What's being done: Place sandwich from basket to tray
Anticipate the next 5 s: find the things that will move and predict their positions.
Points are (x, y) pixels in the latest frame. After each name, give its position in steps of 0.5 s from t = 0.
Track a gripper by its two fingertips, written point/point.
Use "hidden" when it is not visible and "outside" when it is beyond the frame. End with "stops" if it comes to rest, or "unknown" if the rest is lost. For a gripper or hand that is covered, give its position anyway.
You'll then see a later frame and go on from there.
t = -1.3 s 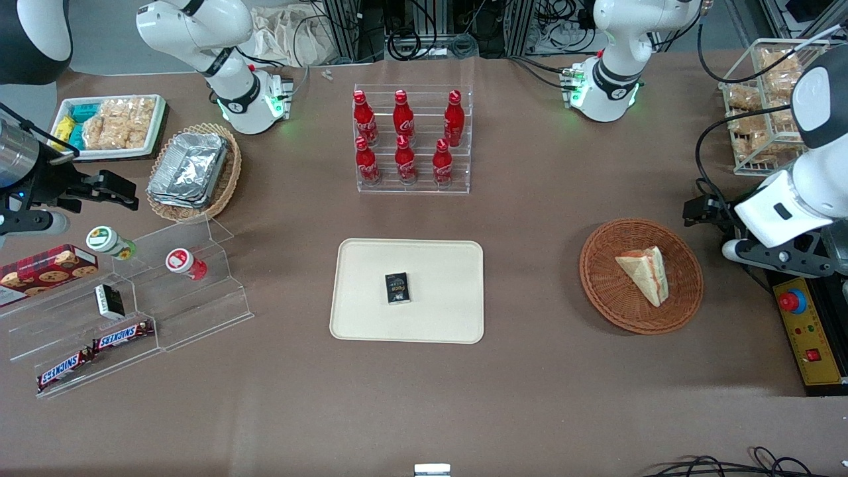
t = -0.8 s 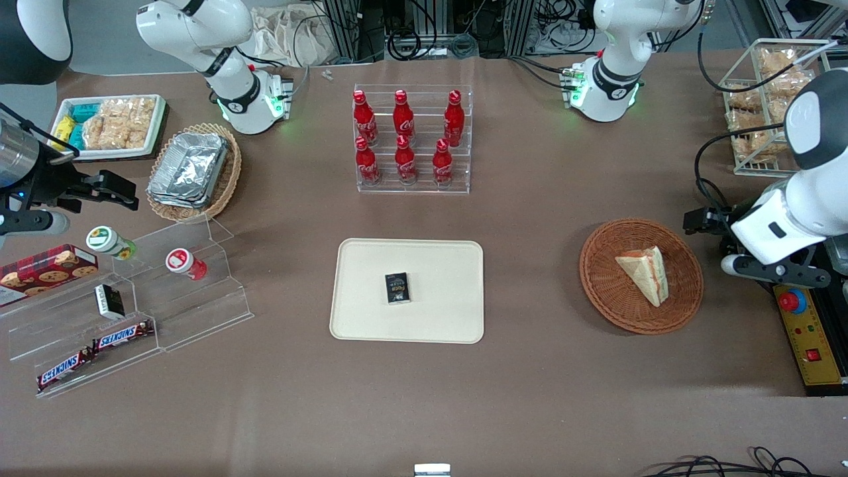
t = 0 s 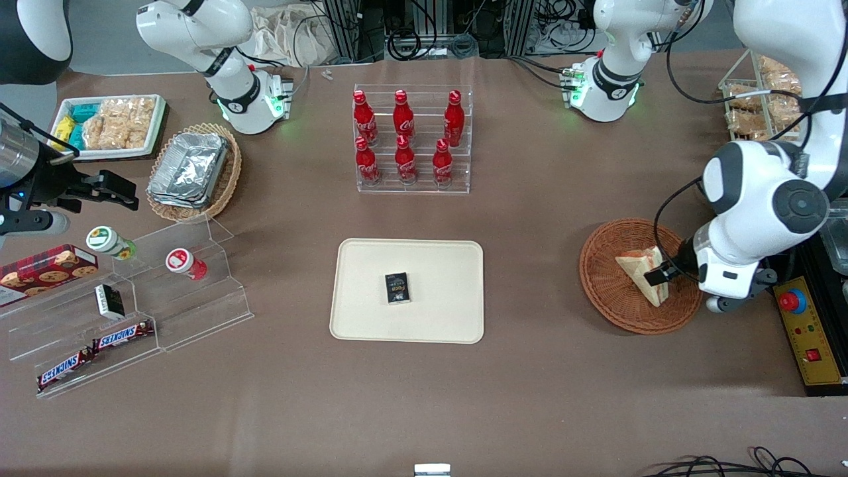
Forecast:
triangular sandwich: (645, 274) (645, 274) (645, 274) (660, 274) (668, 266) (566, 251) hidden hidden hidden (465, 290) (465, 290)
gripper: (654, 284)/(686, 264) (646, 278)/(673, 258) (640, 278)/(661, 262) (651, 279)/(661, 271) (674, 260)/(682, 255) (558, 243)/(567, 240) (483, 255)/(492, 255) (465, 283)/(473, 282) (458, 288)/(474, 287) (464, 280)/(502, 278) (521, 255)/(566, 247)

